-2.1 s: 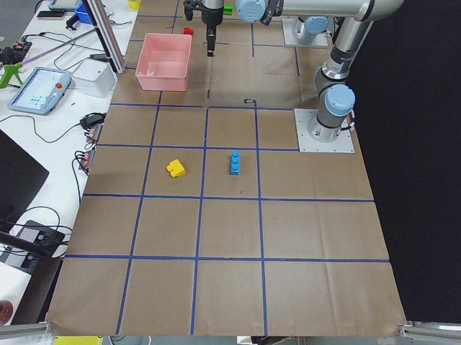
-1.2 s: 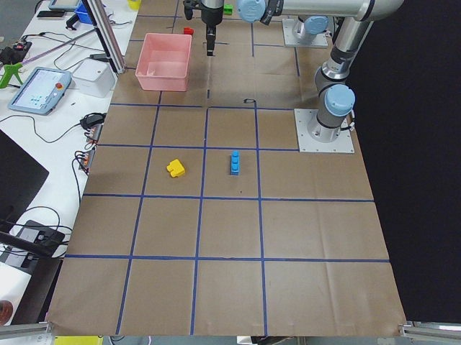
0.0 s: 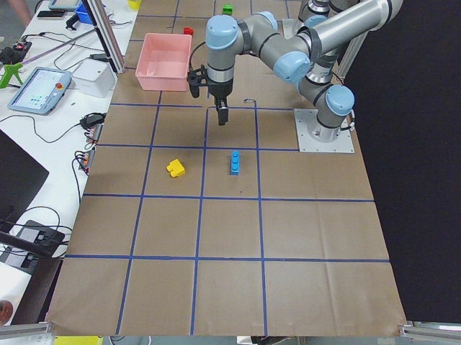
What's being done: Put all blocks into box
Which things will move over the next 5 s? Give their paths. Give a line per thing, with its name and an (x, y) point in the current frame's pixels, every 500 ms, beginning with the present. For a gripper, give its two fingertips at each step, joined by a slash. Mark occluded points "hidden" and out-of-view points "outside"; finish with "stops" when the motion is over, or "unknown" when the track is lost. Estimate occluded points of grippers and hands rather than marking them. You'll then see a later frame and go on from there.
robot's left gripper: (221, 124)/(217, 105) (231, 139)/(234, 118) (229, 134)/(245, 120) (226, 132)/(249, 128) (224, 142)/(247, 142) (222, 151)/(243, 151) (220, 157)/(240, 157) (224, 160)/(244, 159) (226, 161)/(246, 160) (229, 162)/(243, 161) (229, 165)/(237, 164)
robot's right gripper: outside outside outside outside outside outside (225, 3)/outside (227, 7)/(230, 0) (228, 10)/(230, 3) stops

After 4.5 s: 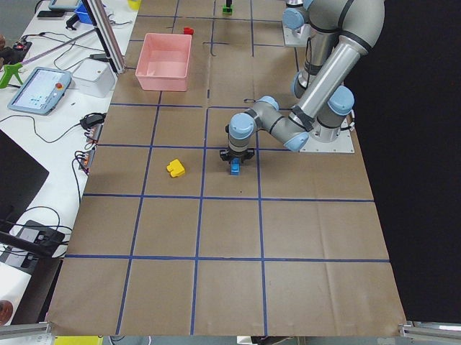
blue block: (235, 163) (227, 161) (220, 158) (205, 141) (183, 112) (167, 88) (159, 71) (154, 60) (157, 59) (160, 58) (163, 66)
green block: (228, 9) hidden hidden hidden hidden (170, 23) (163, 50) (157, 68) (156, 69) stops
robot's left gripper: (229, 162)/(243, 161) (229, 165)/(236, 165) (219, 165)/(227, 163) (199, 141)/(205, 136) (181, 116)/(184, 109) (159, 85)/(160, 79) (151, 67)/(152, 61) (153, 65)/(154, 60) (157, 63)/(158, 58) (159, 61)/(160, 56) (152, 60)/(153, 47)
robot's right gripper: (229, 11)/(231, 5) (230, 8)/(231, 3) outside outside outside (173, 25)/(174, 22) (163, 32)/(164, 28) (160, 28)/(162, 23) (168, 8)/(168, 1) outside (187, 16)/(188, 7)

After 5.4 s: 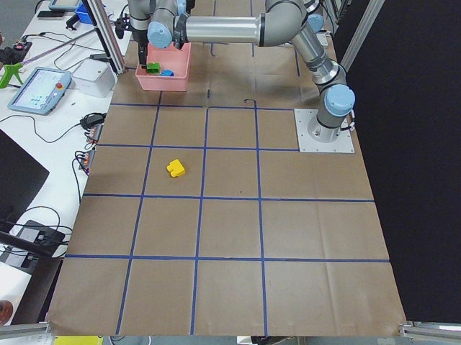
yellow block: (176, 168) (176, 168) (176, 168) (176, 168) (176, 168) (176, 168) (176, 168) (177, 168) (178, 168) (170, 160) (159, 146)
red block: hidden (188, 32) (188, 23) (189, 15) (189, 6) (168, 17) (144, 32) (148, 43) (151, 55) (152, 59) (153, 59)
robot's left gripper: (144, 70)/(145, 55) (143, 101)/(144, 85) (152, 134)/(159, 116) (162, 151)/(180, 138) (167, 160)/(186, 150) (166, 169)/(184, 159) (167, 172)/(185, 162) (170, 173)/(186, 163) (173, 172)/(184, 166) (168, 173)/(180, 167) (152, 156)/(163, 149)
robot's right gripper: (187, 29)/(188, 20) (187, 36)/(189, 27) (189, 36)/(190, 29) (190, 30)/(190, 26) (192, 12)/(193, 8) (174, 13)/(175, 10) (145, 36)/(146, 34) (145, 42)/(146, 37) (148, 41)/(150, 35) (168, 16)/(168, 7) outside

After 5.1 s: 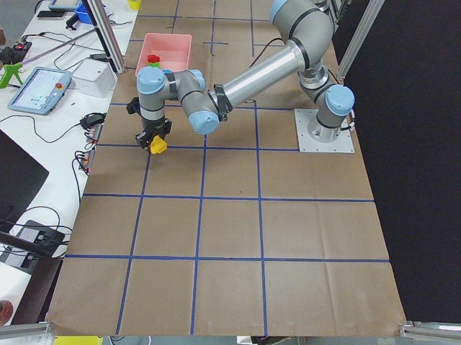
yellow block: (157, 144) (155, 101) (154, 69) (154, 70) (154, 70) (153, 71) stops
robot's left gripper: (150, 152)/(162, 145) (145, 111)/(152, 101) (154, 71)/(156, 60) (159, 67)/(159, 58) (160, 70)/(160, 59) (161, 59)/(162, 46) (177, 59)/(180, 44) (197, 60)/(201, 45) (207, 60)/(210, 45) stops

